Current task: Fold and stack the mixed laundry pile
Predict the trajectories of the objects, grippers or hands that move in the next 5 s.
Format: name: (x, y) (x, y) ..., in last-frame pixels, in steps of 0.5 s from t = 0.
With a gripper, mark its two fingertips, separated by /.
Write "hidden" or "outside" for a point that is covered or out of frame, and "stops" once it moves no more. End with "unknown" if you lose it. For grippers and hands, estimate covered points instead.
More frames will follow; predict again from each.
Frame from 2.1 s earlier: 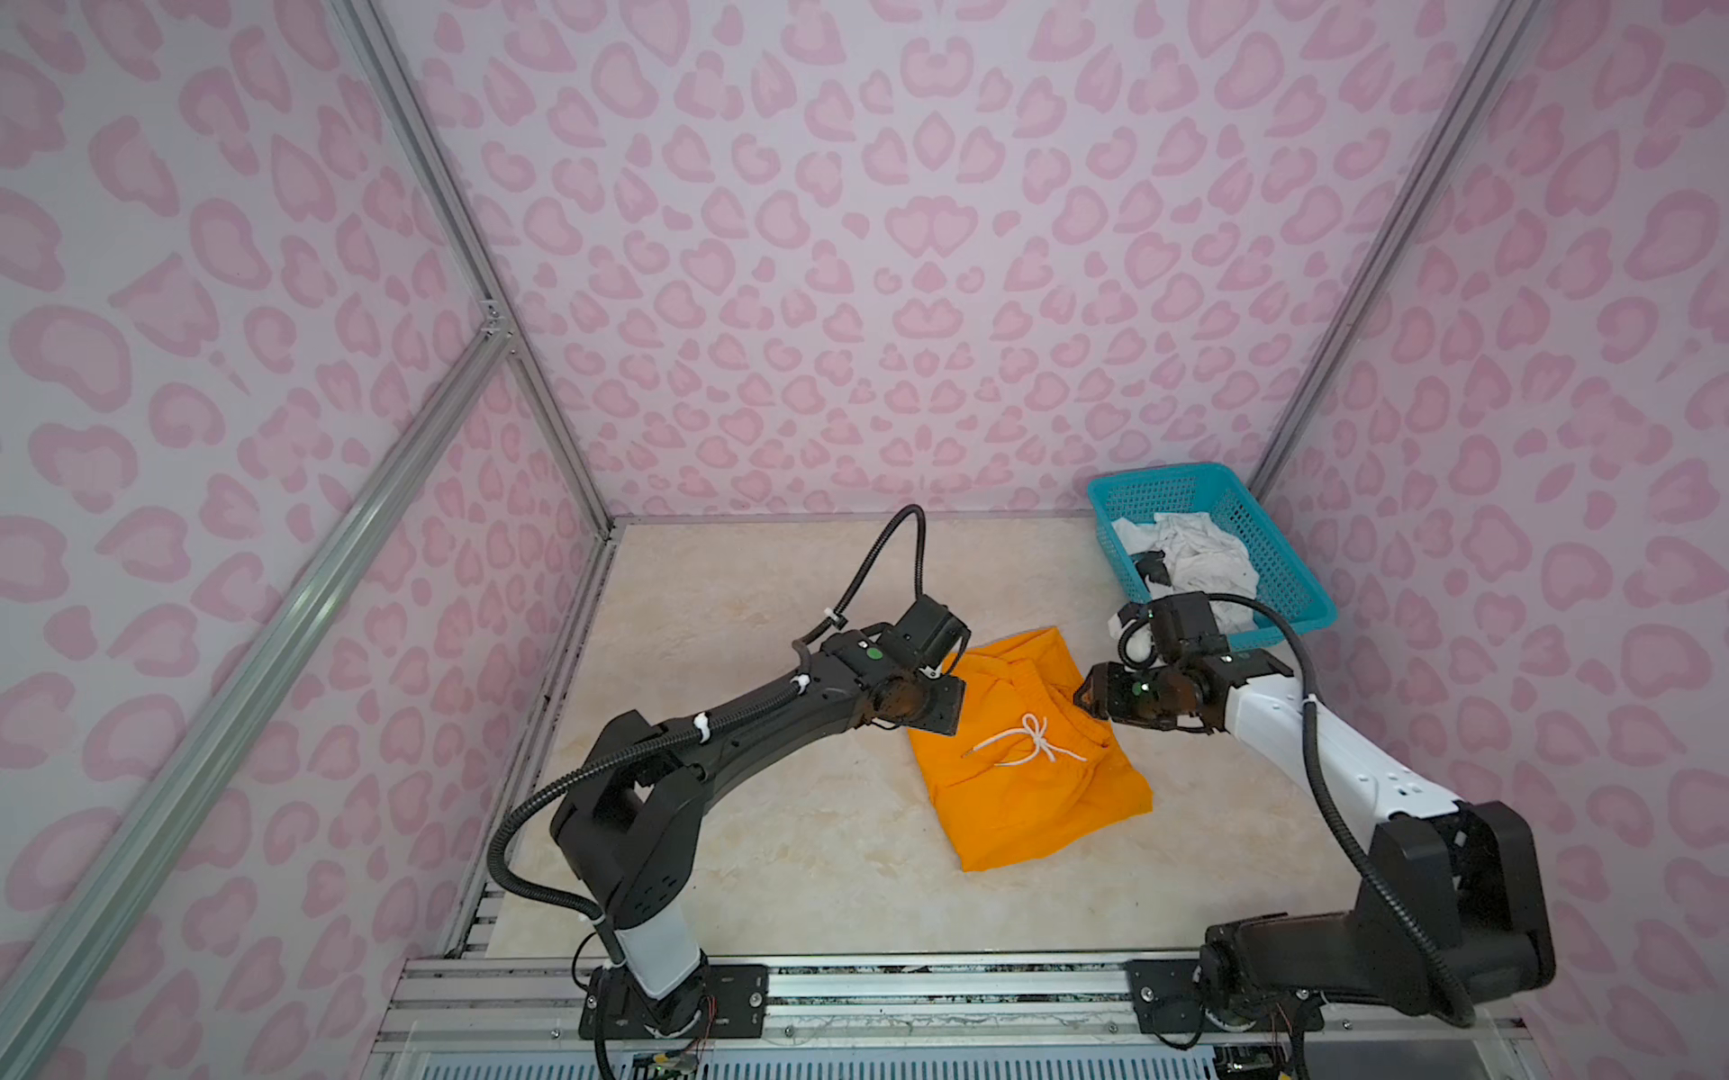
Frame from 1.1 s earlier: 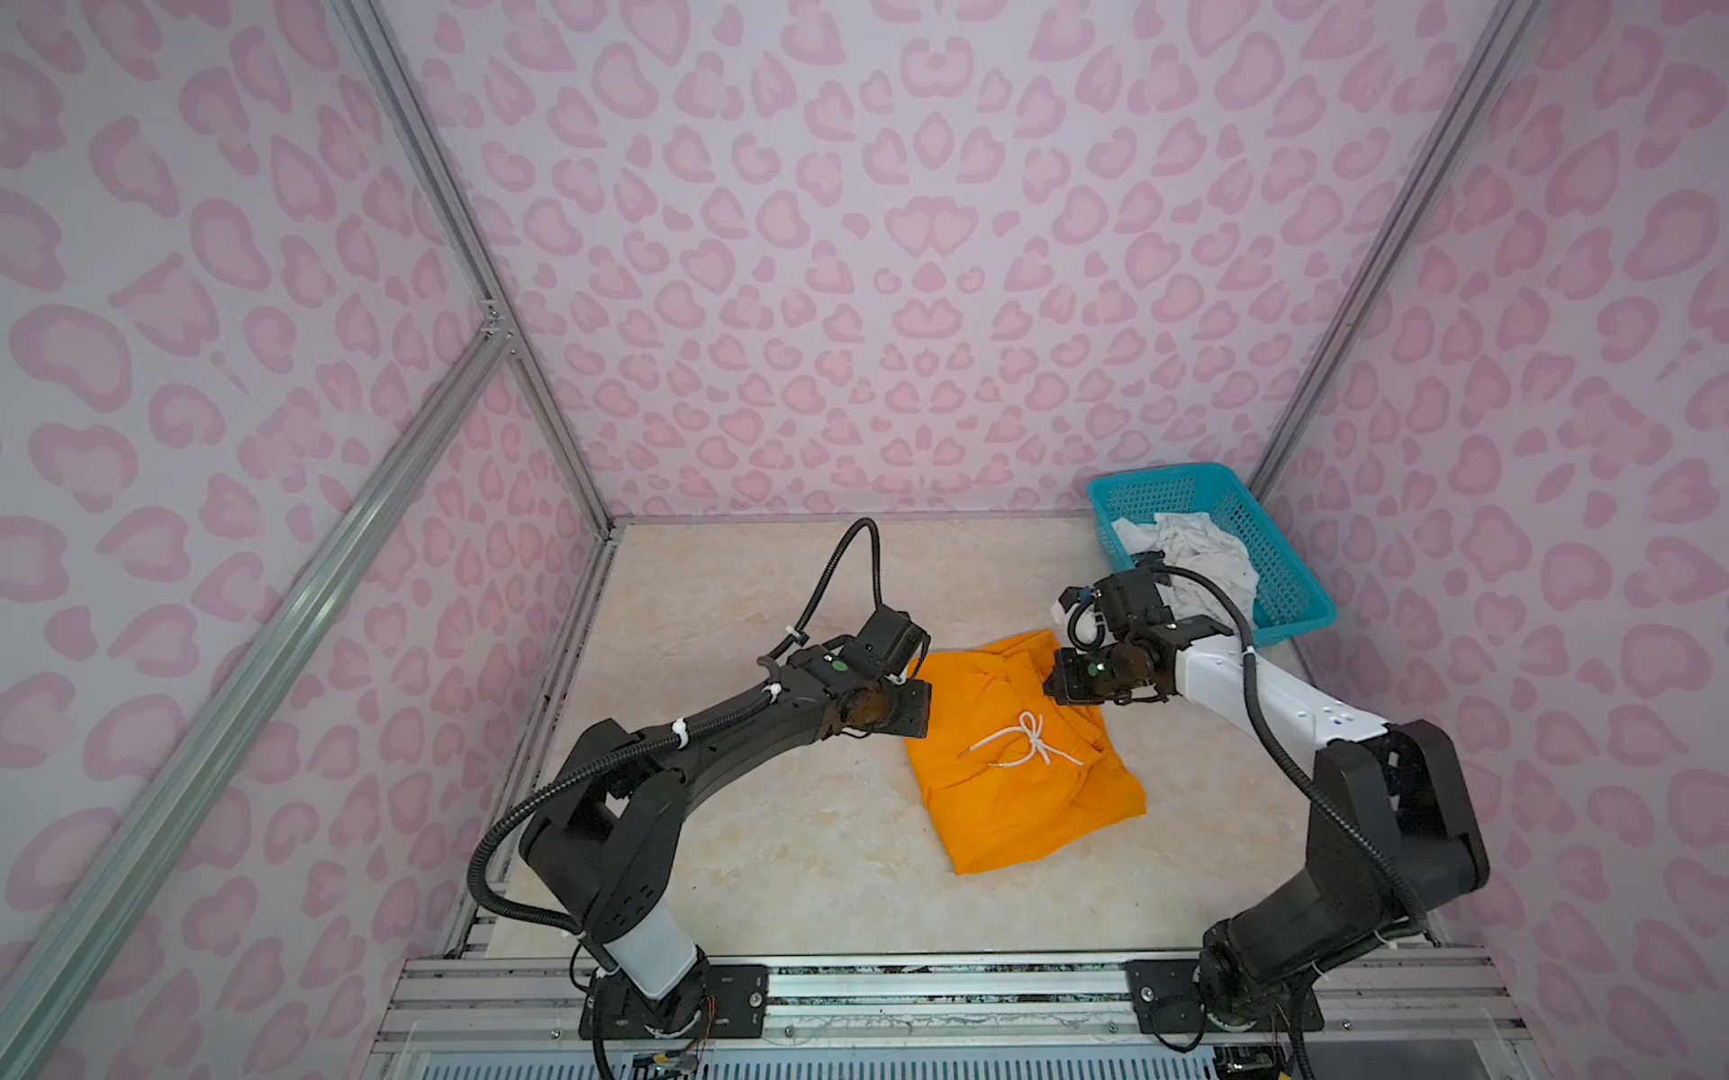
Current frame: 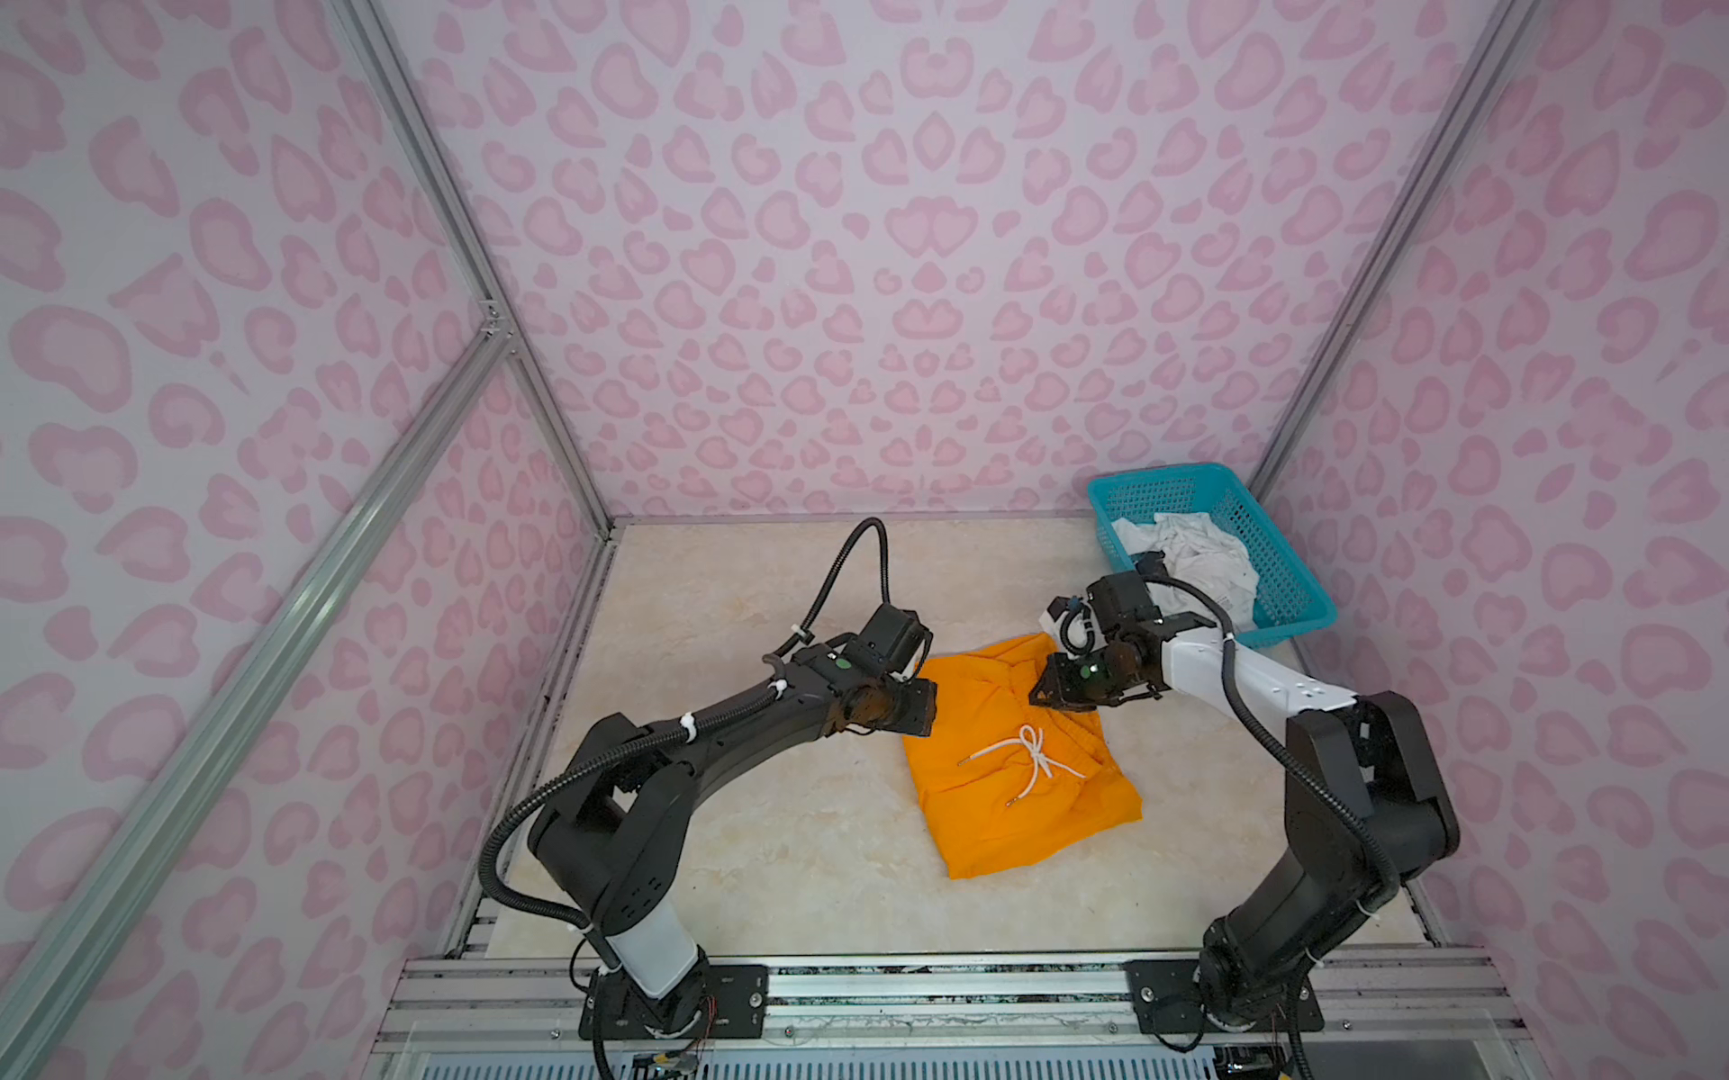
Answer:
orange drawstring shorts: (1019, 759) (1046, 775) (1054, 786) (973, 691) (932, 680) (932, 680) (924, 668) (912, 684) (907, 686) (884, 679) (816, 649)
robot's left gripper: (899, 708)/(935, 713) (916, 700)/(948, 705) (929, 704)/(962, 708) (848, 688)/(889, 688) (824, 619)/(869, 622) (857, 594)/(890, 598) (862, 663)/(874, 662) (836, 707)/(866, 700) (788, 691)/(832, 688) (795, 695)/(806, 694) (734, 639)/(737, 638)
robot's right gripper: (1031, 699)/(1036, 699) (1097, 742)/(1097, 742) (1109, 782)/(1119, 785) (1016, 680)/(1026, 680) (1008, 666)/(1047, 663) (993, 743)/(1014, 748) (990, 666)/(1007, 673) (988, 641)/(1013, 643) (1021, 677)/(1050, 677) (1029, 667)/(1059, 667) (1046, 661)/(1076, 662)

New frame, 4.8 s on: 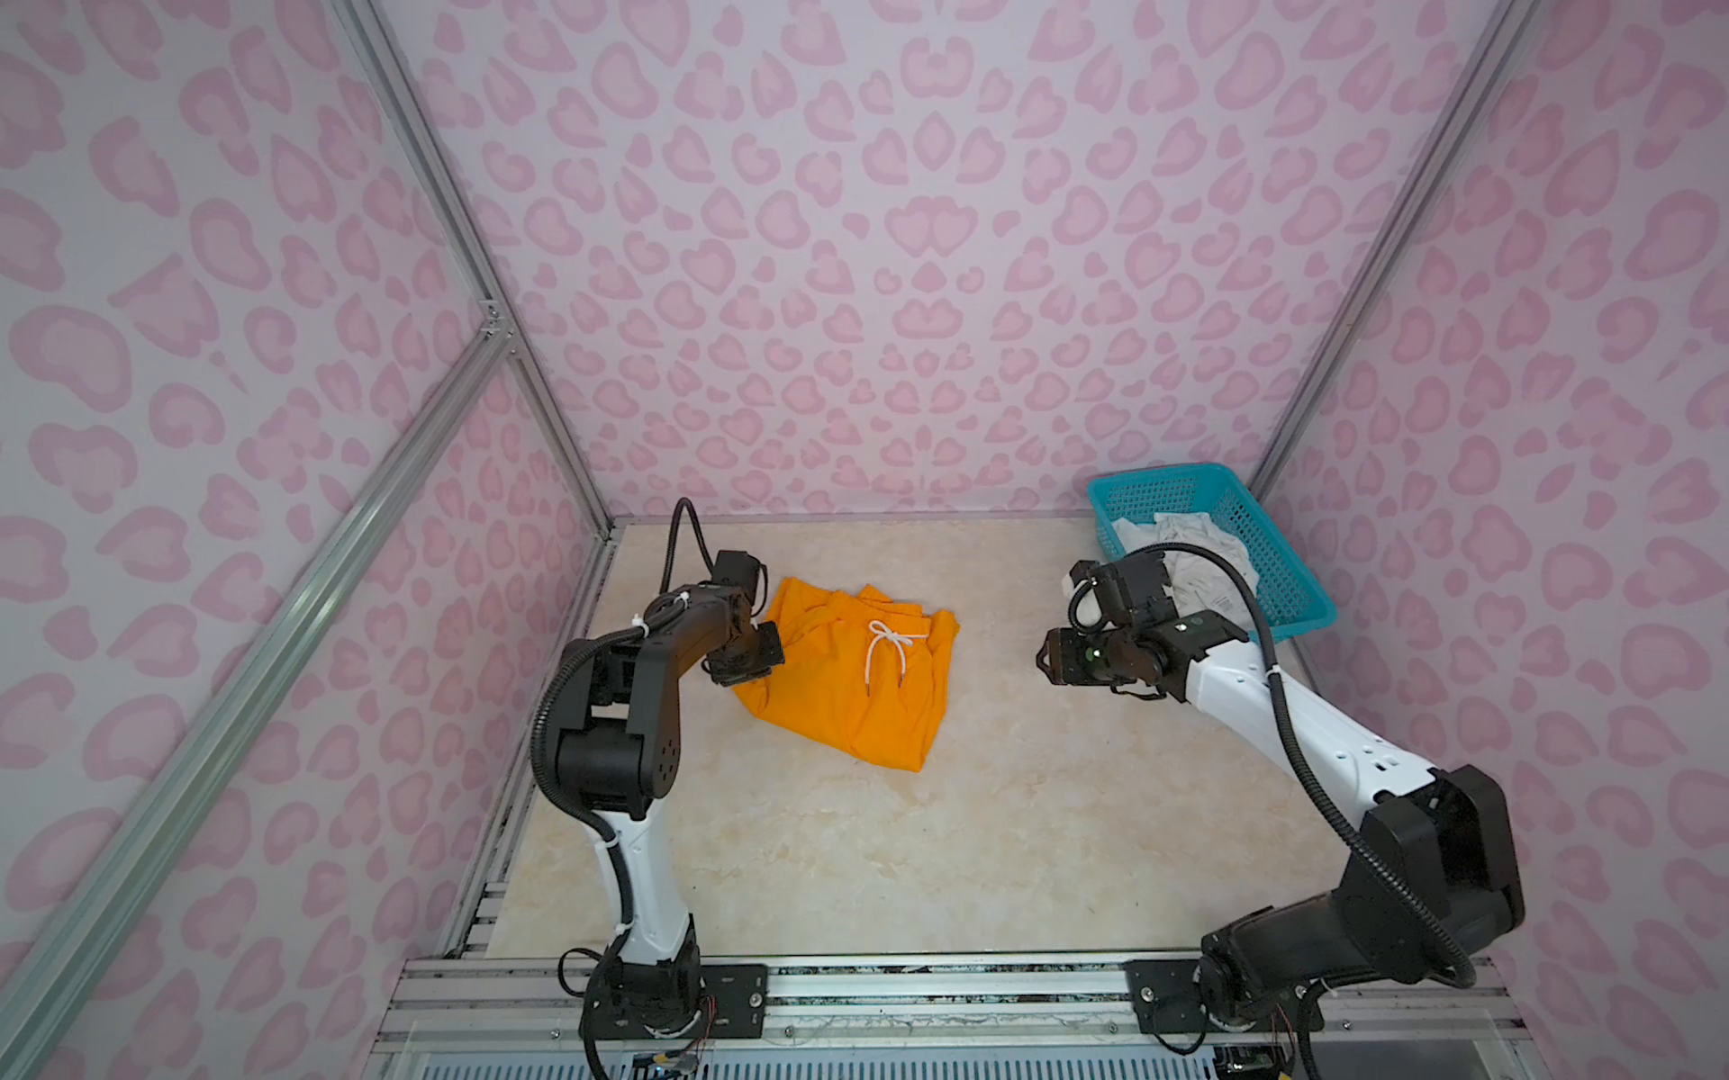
orange drawstring shorts: (854, 670) (759, 618) (715, 595) (704, 593) stops
robot's left gripper: (760, 671)/(765, 670) (677, 602)/(680, 600) (608, 607)/(616, 600) (591, 618)/(625, 599) (579, 621)/(621, 604) (596, 624)/(640, 613) (573, 598)/(630, 589) (567, 487)/(644, 475) (788, 656)/(841, 664) (846, 689)/(894, 698) (840, 682)/(889, 685)
robot's right gripper: (1039, 660)/(1069, 661) (1056, 670)/(1085, 670) (1051, 676)/(1080, 678) (1046, 680)/(1074, 681) (1044, 680)/(1072, 681) (1071, 653)/(1101, 656) (1105, 625)/(1137, 630) (1140, 589)/(1176, 597) (1183, 562)/(1217, 572) (1194, 586)/(1194, 586) (1225, 501)/(1225, 501)

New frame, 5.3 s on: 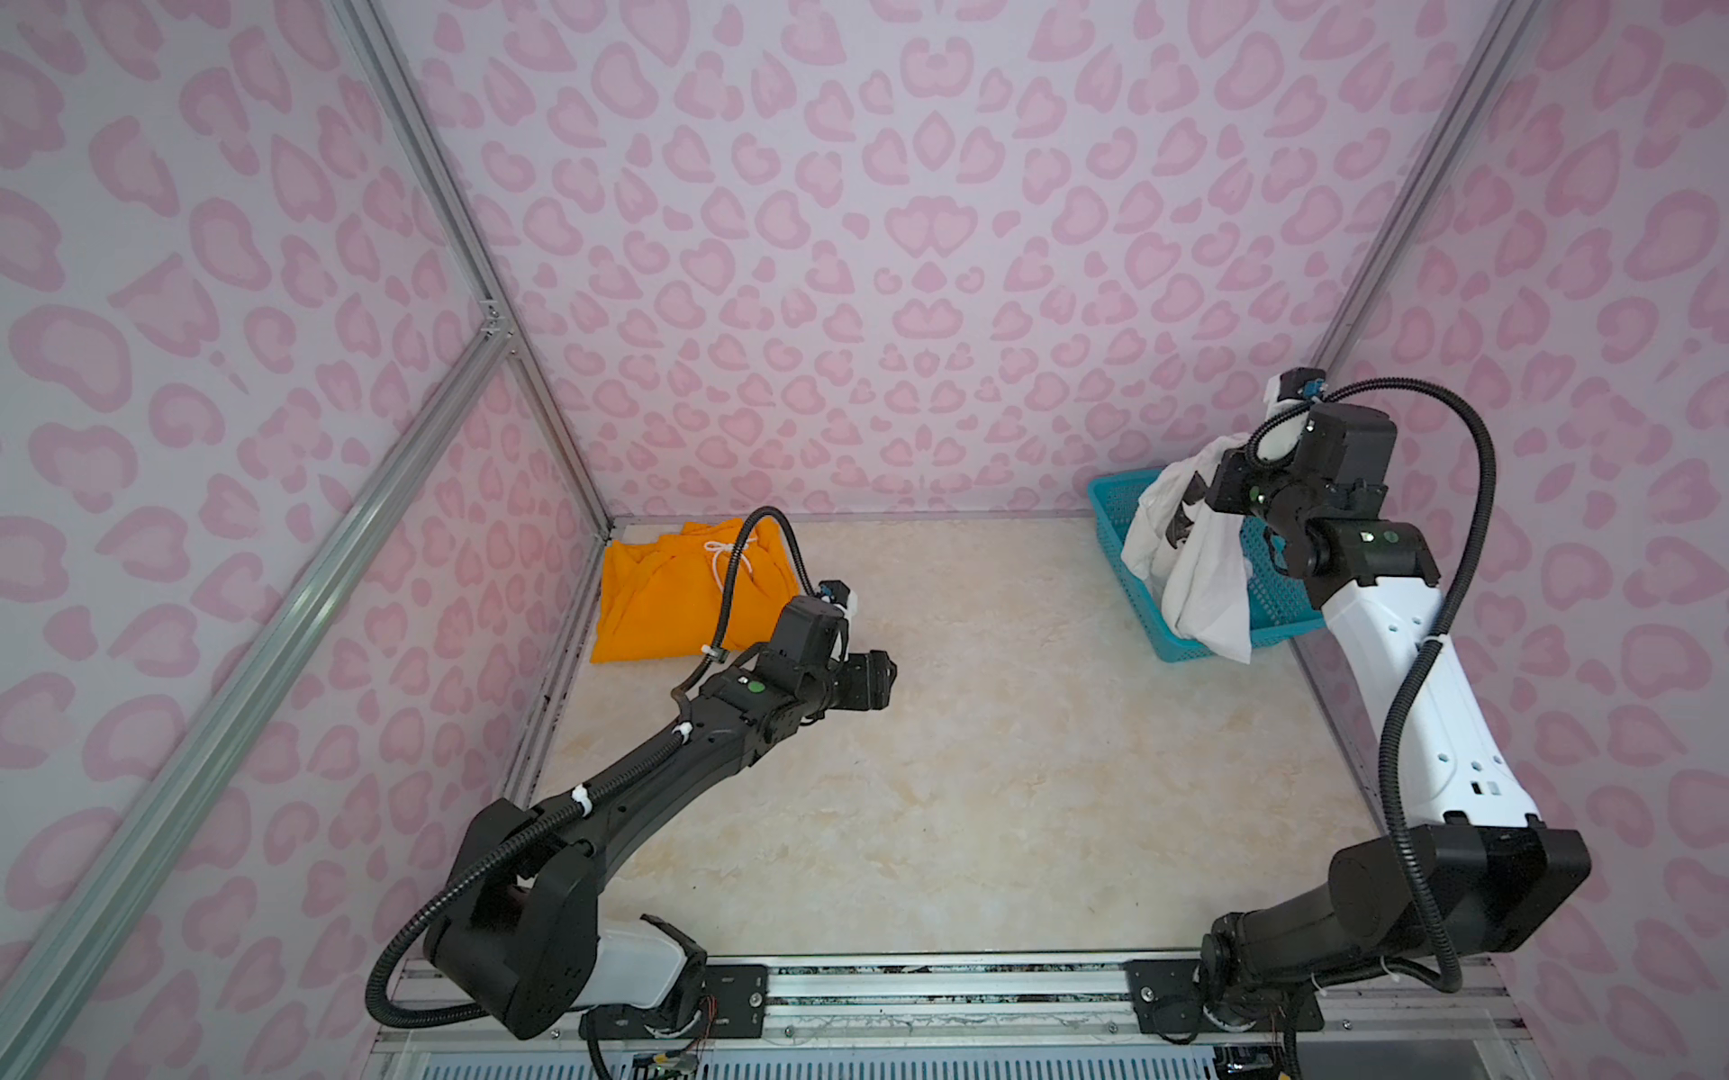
white printed T-shirt: (1191, 545) (1091, 529) (1061, 645) (1037, 737) (1037, 737) (1018, 719) (934, 647) (893, 642) (874, 638) (878, 653) (887, 672)
robot's left gripper: (849, 669)/(896, 671) (845, 659)/(894, 661) (820, 663)/(871, 667) (901, 744)/(938, 753) (934, 758)/(957, 759) (932, 714)/(934, 714) (884, 531)/(886, 532) (825, 465)/(826, 465) (883, 493)/(885, 494) (883, 525)/(884, 526) (909, 514)/(915, 515)
robot's right gripper: (1226, 455)/(1226, 455) (1123, 449)/(1123, 449) (1078, 639)/(1097, 637) (1091, 722)/(1128, 721) (1118, 781)/(1151, 792) (1125, 768)/(1126, 768) (1136, 663)/(1137, 663) (1158, 607)/(1159, 607) (1023, 684)/(1065, 659) (980, 651)/(1020, 616) (1008, 680)/(1050, 667)

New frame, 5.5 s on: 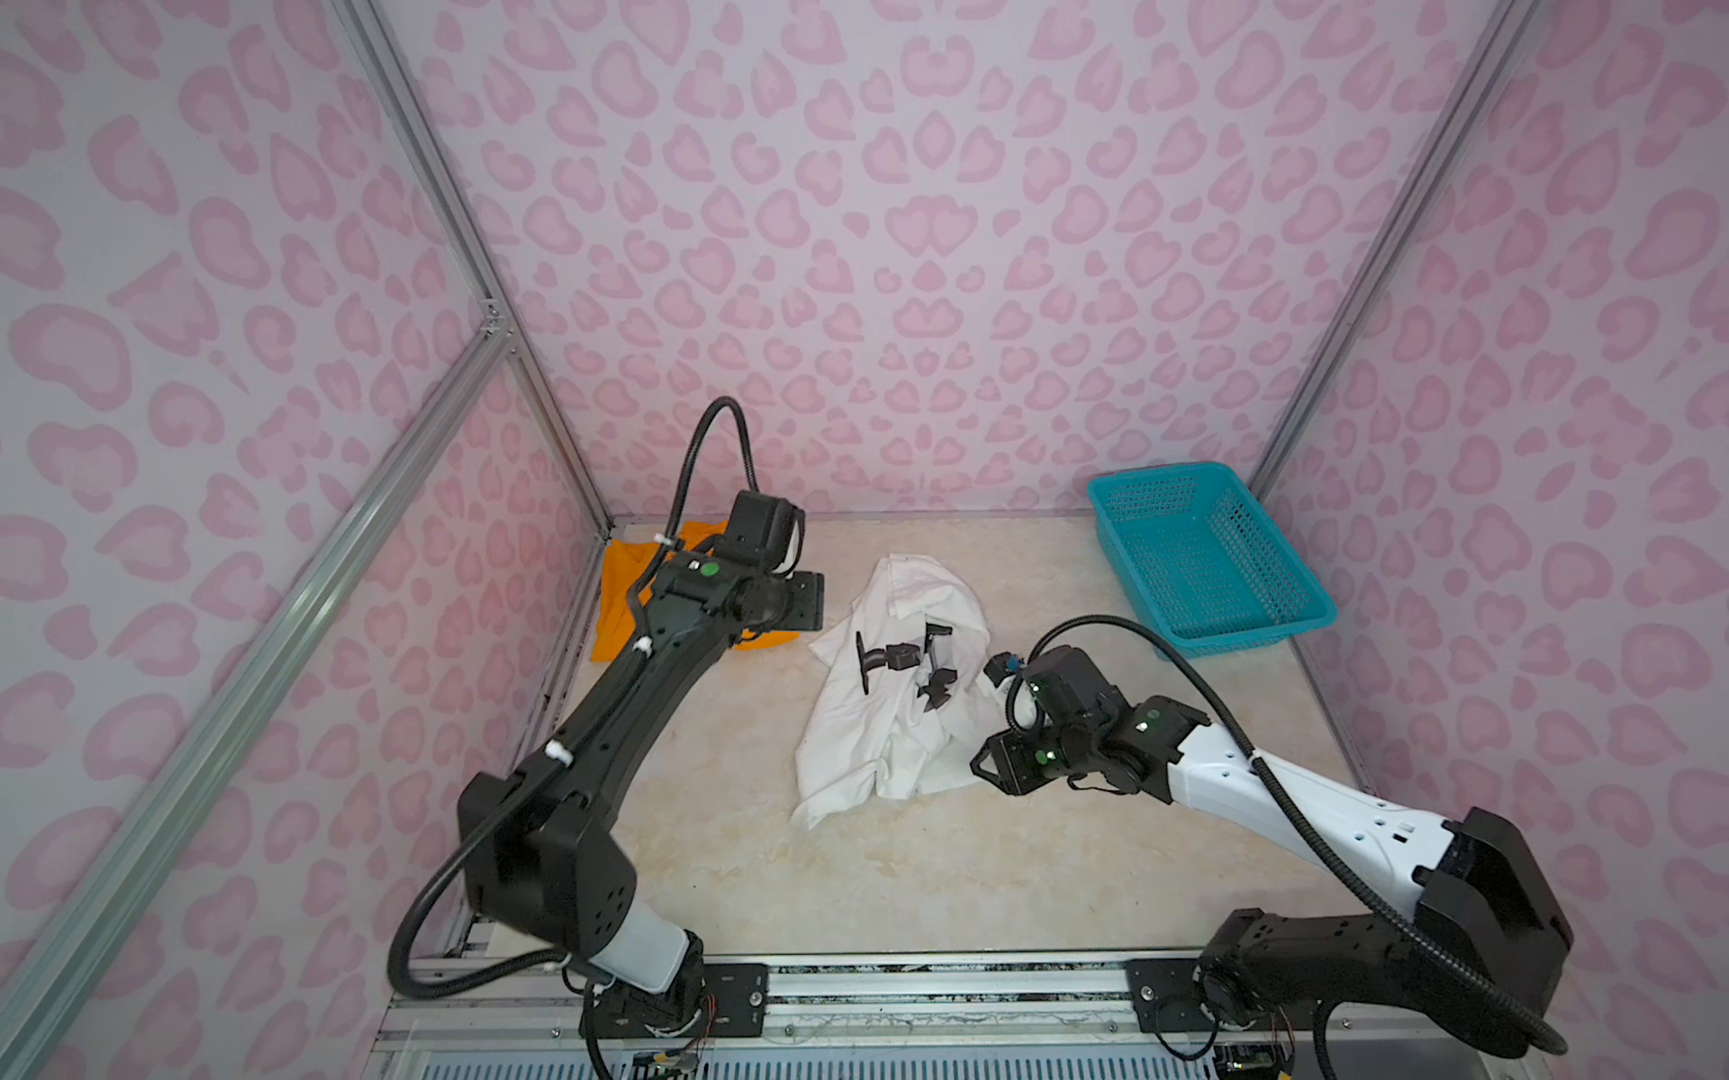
white printed T-shirt: (897, 691) (897, 691) (897, 690) (900, 688) (911, 690) (935, 707) (935, 707) (938, 708) (955, 711) (970, 715) (970, 715)
robot's left gripper: (773, 605)/(821, 607) (750, 780)/(796, 770) (780, 812)/(823, 800) (810, 765)/(810, 765) (797, 717)/(799, 717) (792, 731)/(794, 731) (794, 740)/(795, 740) (794, 741)/(796, 741) (840, 748)/(847, 749) (854, 781)/(899, 784) (817, 850)/(849, 842)
robot's right gripper: (974, 767)/(993, 759) (905, 799)/(934, 777) (896, 794)/(917, 775) (946, 791)/(954, 786) (1000, 793)/(1000, 793) (1062, 773)/(1095, 768) (1063, 830)/(1093, 833) (1057, 813)/(1062, 813) (1125, 768)/(1127, 768) (1162, 758)/(1164, 759) (1153, 760)/(1154, 760)

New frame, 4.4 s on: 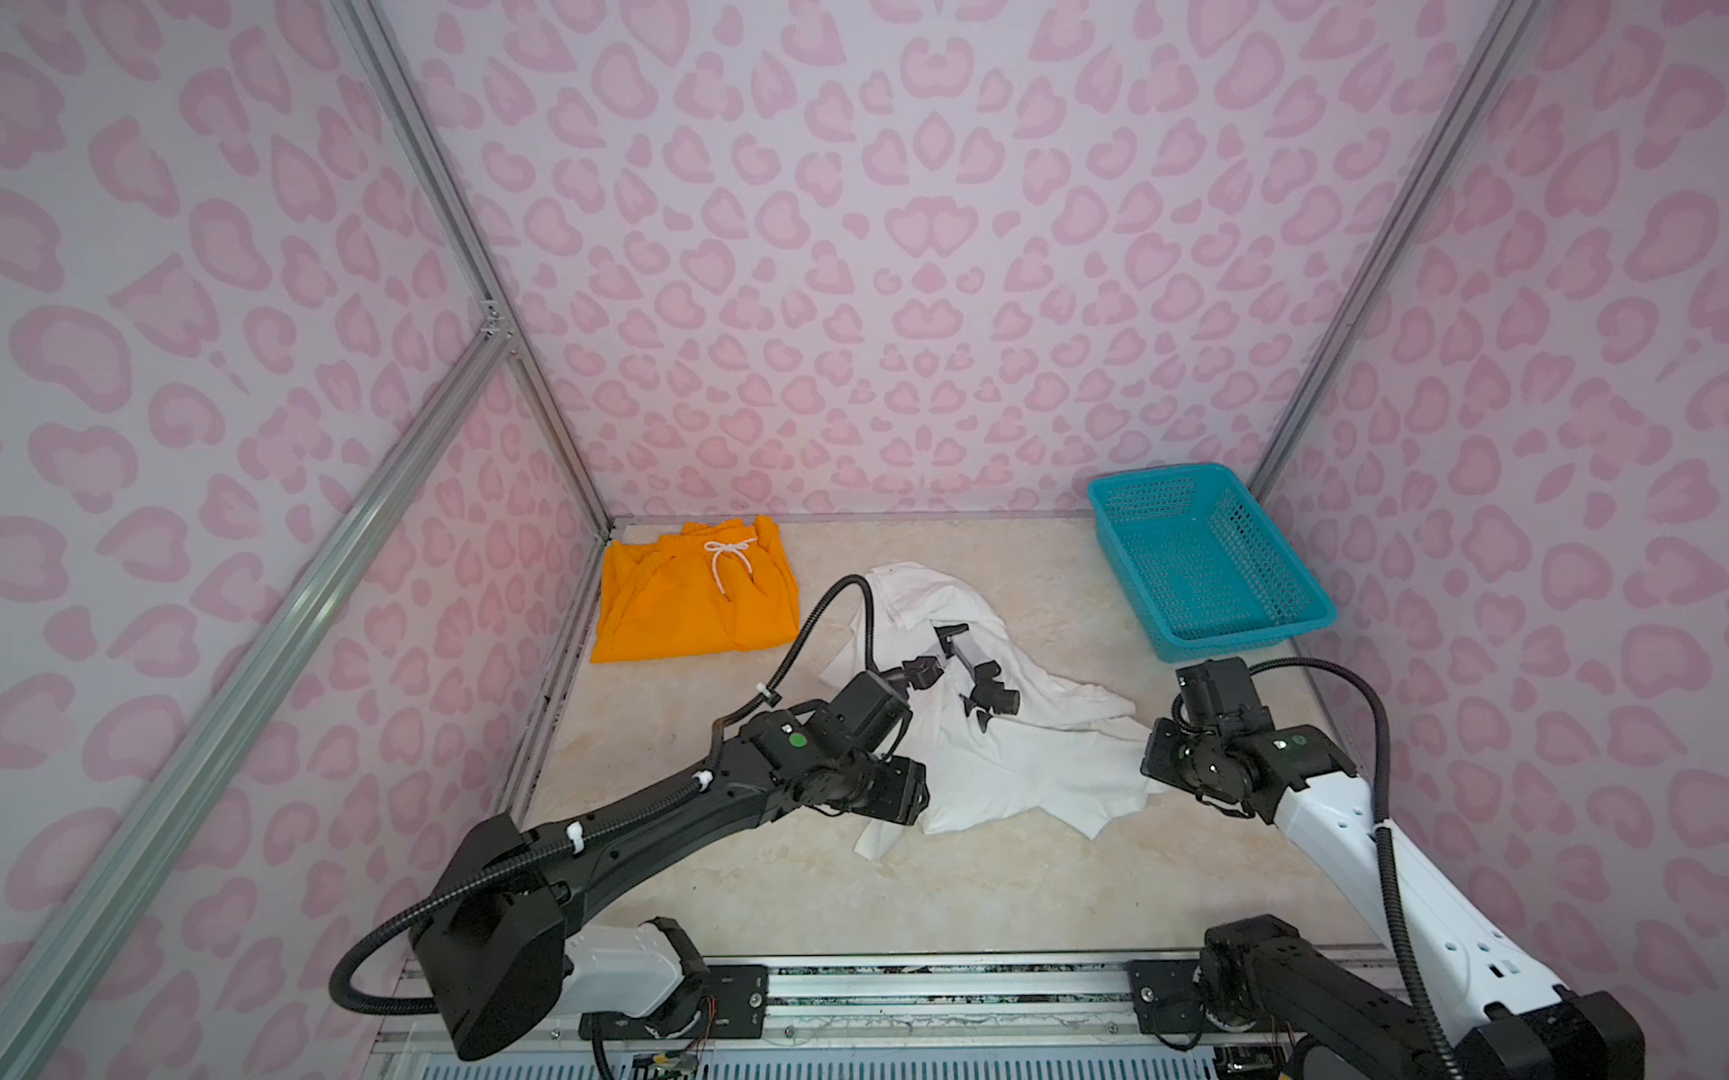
white printed T-shirt: (970, 715) (970, 715) (970, 715) (968, 716) (958, 718) (956, 718) (956, 718) (956, 710) (962, 637) (974, 658) (978, 672)
robot's left gripper: (884, 791)/(926, 799) (812, 851)/(845, 844) (862, 844)/(885, 837) (869, 835)/(871, 835) (787, 753)/(788, 752) (777, 784)/(778, 784) (779, 782)/(781, 782) (783, 721)/(784, 721) (726, 612)/(728, 611) (739, 718)/(740, 717) (768, 453)/(769, 452)
robot's right gripper: (1164, 758)/(1164, 758) (1155, 757)/(1155, 757) (1154, 759)/(1154, 759) (1155, 760)/(1155, 760) (1129, 777)/(1129, 777) (1104, 801)/(1133, 814) (1125, 810)/(1131, 813) (1130, 742)/(1130, 742) (1196, 580)/(1196, 580) (1233, 602)/(1233, 602) (1138, 425)/(1138, 425)

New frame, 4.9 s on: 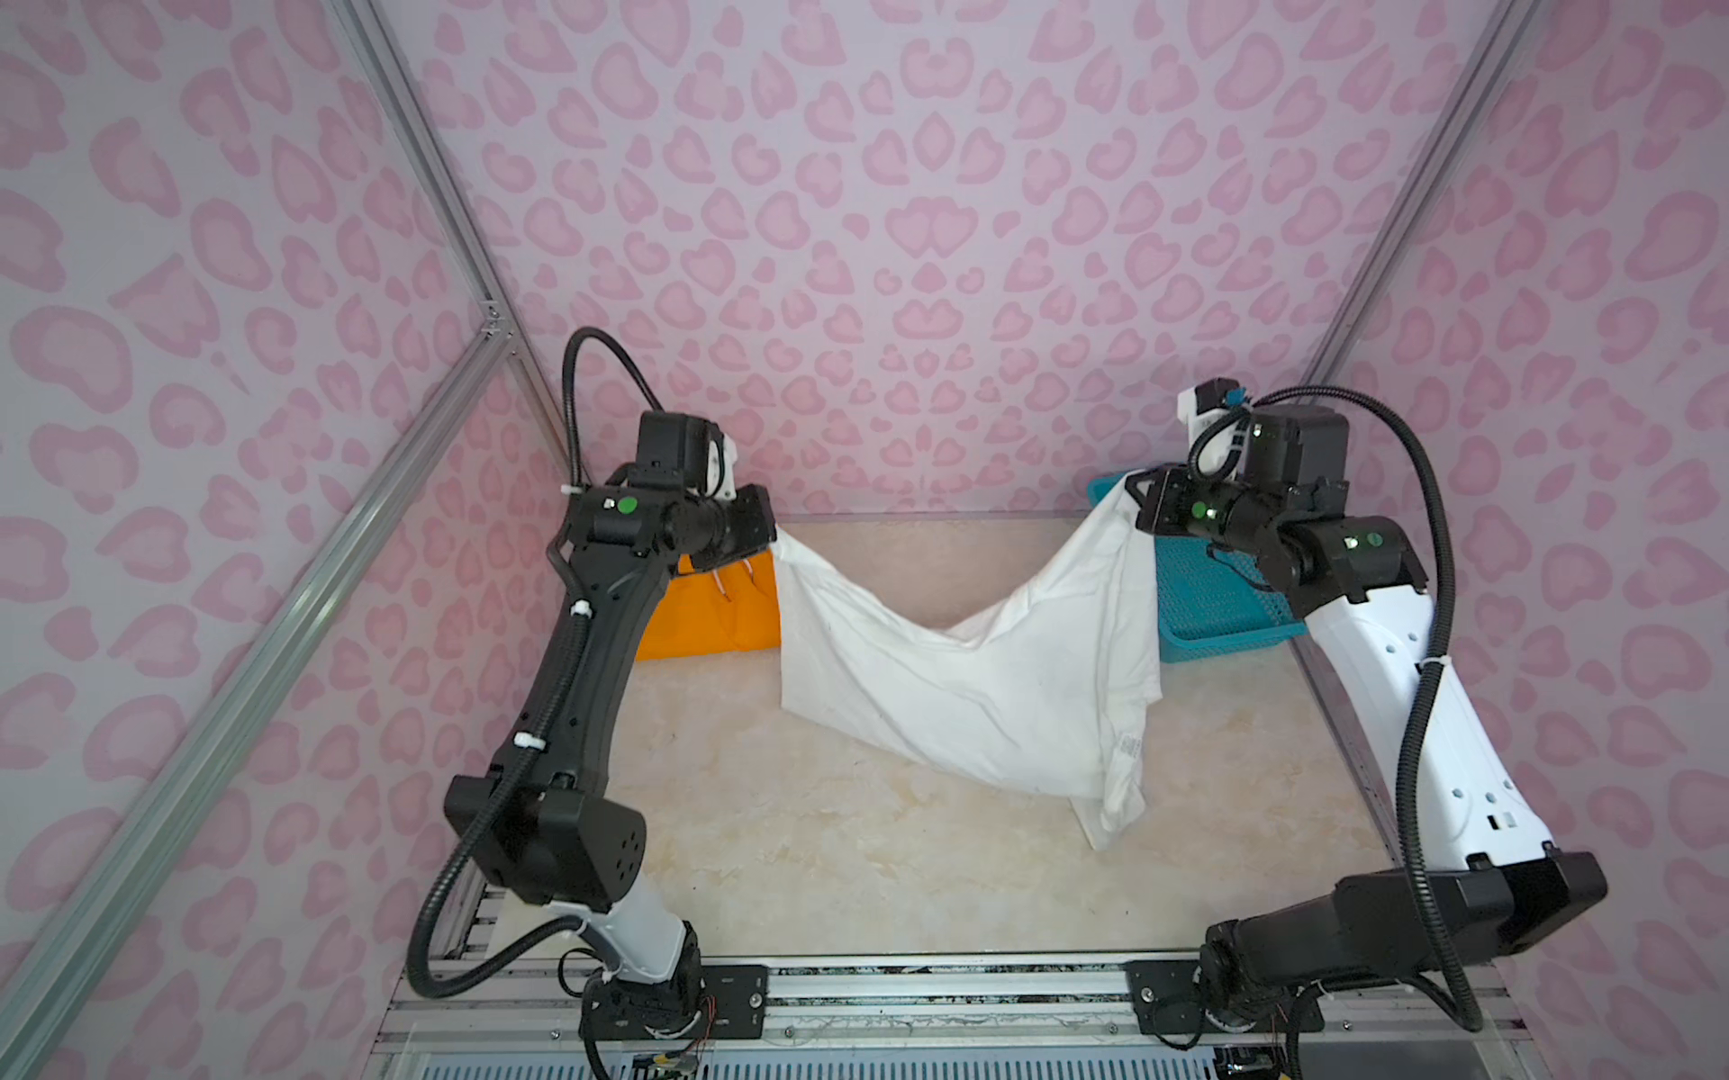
white printed T-shirt: (983, 675) (955, 660) (935, 670) (949, 704) (952, 712) (959, 704) stops
robot's left gripper: (773, 529)/(775, 529) (731, 499)/(732, 499) (748, 706)/(749, 705) (746, 792)/(747, 791) (740, 832)/(741, 832) (742, 806)/(743, 805) (753, 735)/(754, 734) (757, 706)/(758, 706) (722, 701)/(756, 683) (725, 787)/(752, 769) (746, 774)/(747, 773)
robot's right gripper: (1130, 481)/(1130, 481) (1164, 459)/(1164, 459) (1128, 672)/(1128, 672) (1126, 787)/(1126, 787) (1166, 790)/(1166, 790) (1188, 761)/(1188, 761) (1165, 694)/(1165, 694) (1138, 669)/(1138, 669) (1130, 638)/(1158, 648) (1168, 744)/(1198, 760) (1190, 757)/(1190, 757)

